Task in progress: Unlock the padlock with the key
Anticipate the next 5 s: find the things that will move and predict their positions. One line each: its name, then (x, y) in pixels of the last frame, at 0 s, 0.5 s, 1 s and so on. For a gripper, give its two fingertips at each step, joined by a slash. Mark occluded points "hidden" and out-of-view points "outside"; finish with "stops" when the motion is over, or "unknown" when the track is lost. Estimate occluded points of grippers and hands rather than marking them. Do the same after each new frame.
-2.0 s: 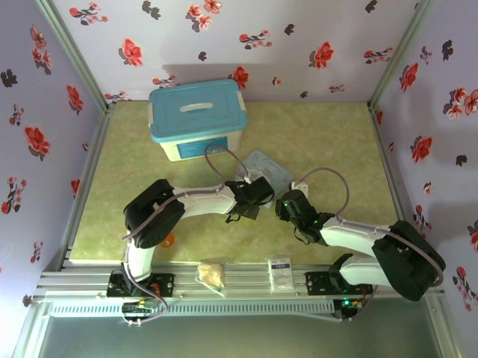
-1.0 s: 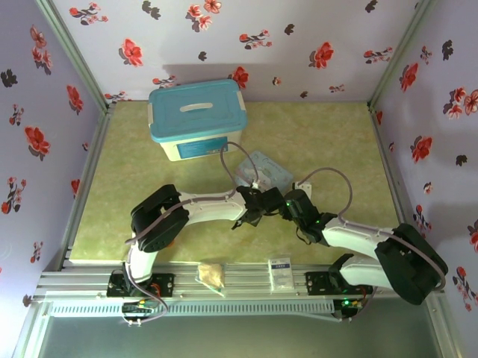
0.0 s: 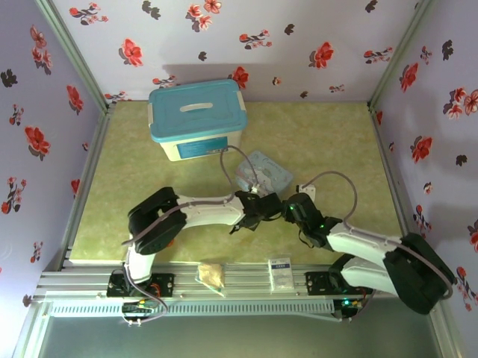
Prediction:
light blue tin box: (264, 177) (264, 177) (264, 176) (266, 172) (266, 172) (267, 172) (267, 171) (269, 172) (271, 173) (271, 172) (271, 169)
brass padlock: hidden (244, 205) (243, 203) (249, 200) hidden hidden hidden (260, 203) (261, 203) (262, 201) (266, 199)
small metal key: hidden (238, 213) (238, 212) (241, 207) hidden hidden hidden (254, 211) (254, 210) (255, 208) (260, 207)
robot's left gripper: (238, 208)/(248, 214) (223, 190)/(243, 193) (219, 193)/(237, 193) (221, 197)/(236, 197) (219, 200)/(235, 199) (219, 201)/(234, 200) (219, 200)/(235, 199) (231, 178)/(247, 178) (238, 168)/(254, 171) stops
robot's right gripper: (287, 203)/(297, 204) (266, 211)/(282, 210) (247, 207)/(264, 206) (252, 200)/(269, 199) (245, 202)/(261, 201) (249, 203)/(258, 203) (259, 205)/(262, 205) (265, 207)/(266, 208) (265, 207)/(266, 208) (267, 204)/(267, 204) (272, 201)/(272, 201)

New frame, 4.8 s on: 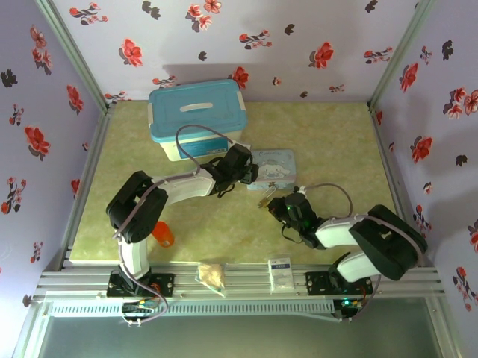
robot's right gripper: (271, 202)/(271, 202) (270, 199)/(270, 199) (260, 200)/(271, 206) (255, 201)/(269, 204) (258, 199)/(267, 201) (261, 195)/(266, 196) (269, 196)/(270, 196) (267, 190)/(280, 194) (260, 194)/(273, 195) (264, 192)/(270, 192) (274, 189)/(278, 190)

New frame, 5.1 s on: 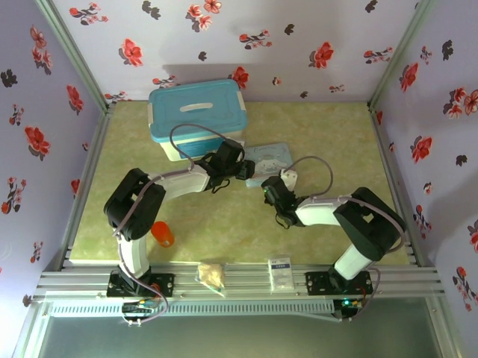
brass padlock: hidden hidden (284, 202) (285, 204) hidden hidden hidden hidden hidden hidden (294, 212)
small metal key: hidden hidden (275, 196) hidden hidden hidden hidden hidden hidden hidden (282, 216)
robot's left gripper: (237, 165)/(250, 166) (237, 165)/(250, 166) (237, 164)/(250, 166) (231, 166)/(245, 169) (224, 169)/(238, 171) (223, 171)/(237, 173) (223, 171)/(237, 173) (219, 172)/(235, 173) (218, 175)/(233, 176) (217, 175)/(232, 176) (180, 164)/(207, 165)
robot's right gripper: (274, 188)/(278, 189) (283, 196)/(287, 197) (293, 208)/(302, 210) (274, 190)/(287, 191) (266, 199)/(277, 198) (274, 213)/(285, 212) (276, 219)/(290, 220) (283, 225)/(297, 228) (284, 221)/(298, 224) (284, 202)/(297, 204) (299, 182)/(325, 187)

